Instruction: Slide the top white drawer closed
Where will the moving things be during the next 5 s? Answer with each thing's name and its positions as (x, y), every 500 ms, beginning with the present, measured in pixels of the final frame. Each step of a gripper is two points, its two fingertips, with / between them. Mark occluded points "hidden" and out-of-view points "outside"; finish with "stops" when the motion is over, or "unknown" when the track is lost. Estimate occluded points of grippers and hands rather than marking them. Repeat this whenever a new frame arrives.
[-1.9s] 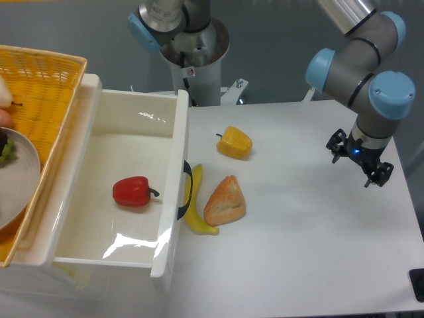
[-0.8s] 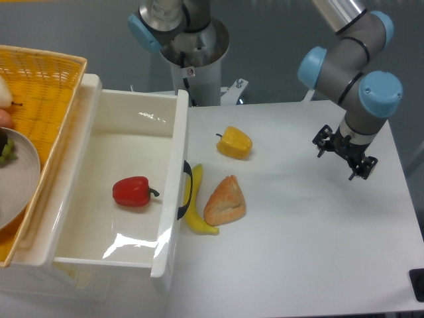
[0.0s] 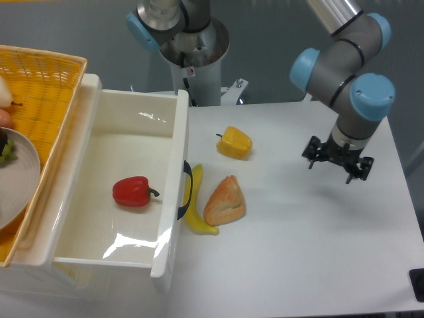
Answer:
white drawer with black handle: (122, 183) (122, 183) (122, 183) (122, 183) (122, 183) (122, 183) (122, 183) (116, 182) (105, 180) (91, 180) (86, 181)
red bell pepper: (132, 191) (132, 191) (132, 191) (132, 191) (132, 191) (132, 191) (132, 191) (127, 189) (116, 188) (102, 187) (97, 188)
white drawer cabinet: (53, 195) (53, 195) (53, 195) (53, 195) (53, 195) (53, 195) (53, 195) (53, 195) (53, 195) (44, 195) (41, 195)
yellow wicker basket: (28, 142) (28, 142) (28, 142) (28, 142) (28, 142) (28, 142) (28, 142) (28, 142) (28, 142) (18, 141) (15, 142)
grey plate: (12, 178) (12, 178) (12, 178) (12, 178) (12, 178) (12, 178) (12, 178) (12, 178) (12, 178) (5, 174) (3, 174)
gripper: (346, 180)/(312, 167) (327, 183)/(292, 174) (294, 183)/(269, 179) (256, 186)/(244, 185) (227, 188)/(221, 187) (209, 195)/(207, 194) (196, 197)/(194, 196) (189, 192)/(186, 191) (176, 188)/(174, 187) (160, 188)/(157, 188) (157, 190)/(154, 189)

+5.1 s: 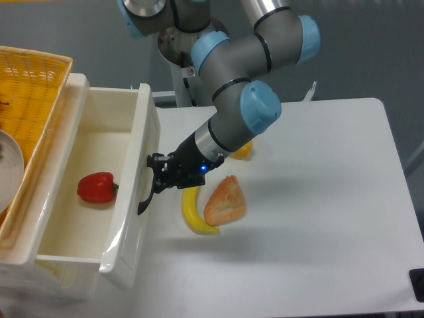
white drawer with black handle: (86, 181) (80, 182) (65, 181) (54, 181) (43, 180) (36, 180) (32, 180) stops
red bell pepper: (97, 188) (90, 188) (76, 187) (65, 186) (55, 185) hidden hidden hidden hidden hidden hidden
gripper: (157, 190)/(154, 189) (153, 190)/(149, 189) (137, 188)/(133, 187) (127, 189)/(122, 188) (116, 187)/(111, 185) (105, 187)/(100, 185) (104, 187)/(98, 185) (162, 192)/(152, 189) (246, 179)/(237, 179) (299, 162)/(283, 161) (331, 161)/(314, 160)

